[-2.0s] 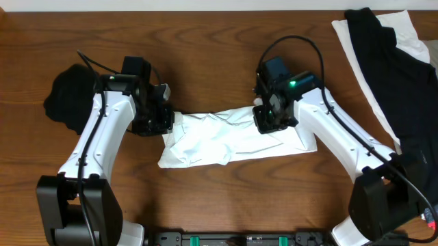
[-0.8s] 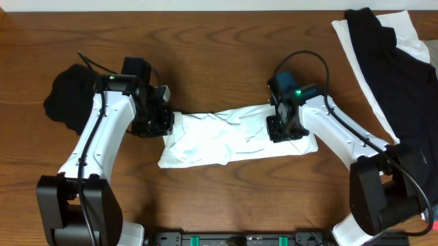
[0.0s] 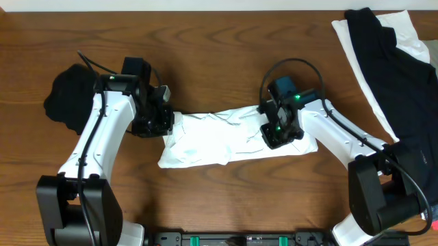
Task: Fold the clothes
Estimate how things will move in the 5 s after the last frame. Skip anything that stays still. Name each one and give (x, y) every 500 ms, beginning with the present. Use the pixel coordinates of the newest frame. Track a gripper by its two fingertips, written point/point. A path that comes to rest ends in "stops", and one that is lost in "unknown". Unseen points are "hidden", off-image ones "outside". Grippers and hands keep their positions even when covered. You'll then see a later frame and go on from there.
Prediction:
robot's right gripper: (267, 143)/(271, 142) (253, 124)/(263, 119) (248, 136)/(260, 130) (249, 135)/(260, 130) (245, 134)/(260, 128) (246, 137)/(260, 131) (258, 132)/(258, 132) (253, 115)/(253, 115) (249, 117)/(256, 114) (267, 108)/(280, 105) (270, 130)/(283, 127)

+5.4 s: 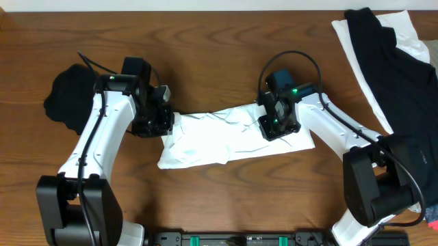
white garment: (236, 135) (236, 135) (236, 135) (234, 135) (231, 136) (229, 137) (229, 137) (229, 137) (229, 137) (230, 136) (224, 135)
robot's left gripper: (169, 132)/(172, 132) (169, 132)/(172, 132) (169, 132)/(172, 132) (169, 132)/(172, 132) (169, 132)/(172, 132) (169, 132)/(172, 132) (162, 135)/(179, 133) (155, 135)/(183, 131) (155, 139)/(183, 136) (164, 140)/(185, 137) (182, 140)/(183, 140)
robot's right gripper: (264, 135)/(269, 133) (262, 135)/(267, 133) (264, 130)/(269, 127) (261, 135)/(261, 135) (251, 144)/(252, 143) (243, 156)/(249, 150) (241, 156)/(248, 149) (246, 135)/(262, 120) (249, 138)/(265, 124) (249, 138)/(265, 124) (254, 136)/(269, 124)

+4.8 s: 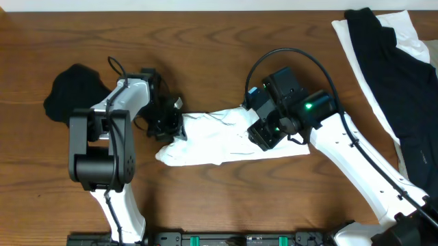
white garment: (231, 136) (214, 134) (183, 127) (193, 121) (204, 120) (206, 121) (212, 126) (211, 126) (210, 126) (205, 124) (197, 123)
robot's left gripper: (181, 140)/(187, 139) (155, 137)/(155, 137) (125, 126)/(125, 126) (172, 99)/(173, 99) (200, 108)/(202, 108) (219, 116)/(221, 116) (230, 132)/(245, 133) (194, 103)/(203, 103) (195, 111)/(203, 112) (177, 112)/(185, 112) (175, 122)/(182, 122)
robot's right gripper: (251, 138)/(265, 125) (273, 125)/(291, 117) (308, 116)/(329, 113) (308, 119)/(329, 116) (307, 120)/(327, 117) (306, 120)/(326, 117) (305, 120)/(326, 118) (294, 117)/(311, 114) (258, 103)/(261, 101) (226, 107)/(228, 105) (228, 118)/(231, 117)

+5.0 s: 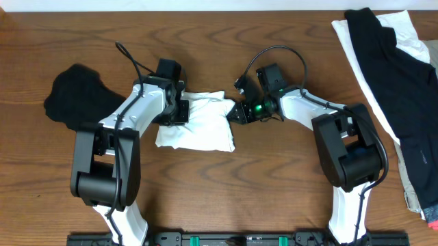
white garment: (196, 122) (212, 130) (216, 133) (215, 133) (214, 133) (211, 134) (209, 134) (209, 135) (209, 135) (179, 127) (108, 103)
robot's left gripper: (175, 121)/(182, 121) (192, 142)/(196, 140) (187, 122)/(196, 120) (185, 120)/(193, 119) (176, 127)/(184, 127) (182, 151)/(187, 150) (173, 143)/(189, 141) (167, 124)/(195, 121) (196, 120)/(201, 120) (171, 111)/(172, 111) (88, 90)/(90, 89)
robot's right gripper: (228, 118)/(231, 117) (271, 108)/(276, 108) (265, 121)/(270, 120) (228, 129)/(231, 127) (221, 152)/(224, 152) (226, 136)/(231, 134) (245, 126)/(252, 123) (251, 115)/(259, 112) (252, 117)/(260, 114) (266, 120)/(273, 118) (278, 121)/(285, 119)

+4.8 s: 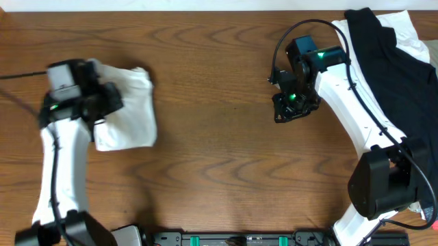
white garment: (122, 108) (79, 94) (74, 104) (71, 109) stops
robot's left gripper: (113, 96)/(115, 95) (66, 85)/(68, 84) (46, 105)/(69, 88) (40, 117)/(60, 92) (127, 84)/(158, 79) (149, 102)/(182, 105) (130, 122)/(168, 128) (130, 129)/(168, 135) stops
robot's right gripper: (277, 120)/(284, 118) (279, 122)/(286, 121) (279, 123)/(286, 121) (277, 118)/(284, 116) (282, 93)/(293, 93) (303, 92)/(333, 98) (324, 103)/(363, 109) (325, 164)/(363, 171) (325, 168)/(363, 176) (331, 172)/(369, 178) (339, 179)/(378, 185)

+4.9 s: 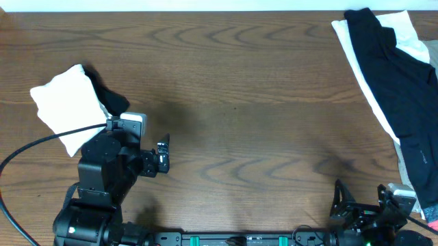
robot's left gripper: (130, 129)/(168, 135) (130, 129)/(168, 135) (130, 129)/(168, 135) (130, 129)/(168, 135) (130, 130)/(168, 136) (130, 130)/(168, 136) (130, 130)/(168, 136) (131, 148)/(168, 155) (139, 143)/(173, 150) (140, 137)/(174, 144) (140, 137)/(174, 144)
robot's right gripper: (340, 179)/(379, 185) (340, 175)/(379, 183) (339, 155)/(381, 160) (327, 132)/(366, 133) (320, 136)/(357, 136) stops

